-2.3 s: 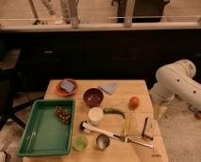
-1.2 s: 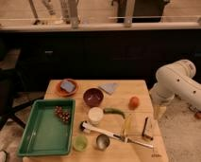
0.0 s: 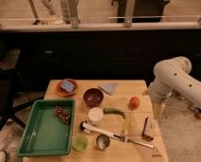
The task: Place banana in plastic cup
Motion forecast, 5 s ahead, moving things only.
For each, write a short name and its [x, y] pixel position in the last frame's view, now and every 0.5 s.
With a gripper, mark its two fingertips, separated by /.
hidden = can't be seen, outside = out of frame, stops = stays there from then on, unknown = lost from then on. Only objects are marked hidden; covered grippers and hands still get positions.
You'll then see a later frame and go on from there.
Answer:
robot's right gripper: [155, 118]/[143, 96] [154, 117]/[132, 103] [154, 116]/[130, 107] [154, 118]/[130, 108] [151, 122]/[128, 112] [145, 124]/[123, 115] [141, 125]/[120, 117] [139, 126]/[118, 118] [137, 127]/[117, 119] [137, 128]/[116, 122] [132, 129]/[120, 125]

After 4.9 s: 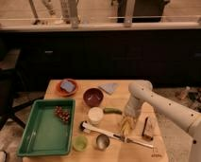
yellow banana: [127, 126] [127, 125] [122, 123] [118, 120] [113, 118] [113, 118] [109, 119] [99, 124] [91, 131] [84, 137] [81, 140]
robot's right gripper: [133, 129]/[119, 124] [127, 126]/[125, 125] [128, 122]/[127, 121] [121, 119]/[119, 119] [113, 119]/[111, 118] [112, 119]/[111, 118] [110, 120]/[109, 120] [98, 124]/[96, 124] [89, 131]/[87, 131] [83, 138]/[82, 138] [80, 141]/[79, 141]

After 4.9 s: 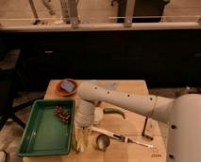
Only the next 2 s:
robot's right gripper: [81, 141]/[79, 141] [80, 142]/[78, 142] [80, 143]/[77, 143] [85, 143]/[71, 144] [91, 141]/[66, 143]

